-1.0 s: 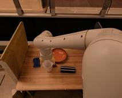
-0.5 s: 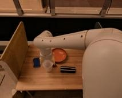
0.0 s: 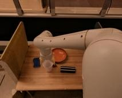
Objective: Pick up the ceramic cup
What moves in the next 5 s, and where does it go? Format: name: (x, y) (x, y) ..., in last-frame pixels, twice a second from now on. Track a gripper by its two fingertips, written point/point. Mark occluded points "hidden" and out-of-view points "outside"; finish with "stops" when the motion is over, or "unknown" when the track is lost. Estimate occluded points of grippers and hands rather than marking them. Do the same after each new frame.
translucent white cup: (48, 66) (48, 66) (48, 65) (48, 65) (48, 65) (48, 65) (48, 65) (48, 65) (48, 65) (47, 64) (45, 62)
robot's right gripper: (42, 64)/(54, 63) (42, 64)/(54, 63) (42, 64)/(54, 63) (42, 64)/(54, 61) (43, 64)/(54, 60) (39, 65)/(51, 61) (36, 67)/(47, 63) (37, 67)/(47, 63) (39, 68)/(46, 65) (43, 68)/(43, 68) (41, 65)/(42, 64)

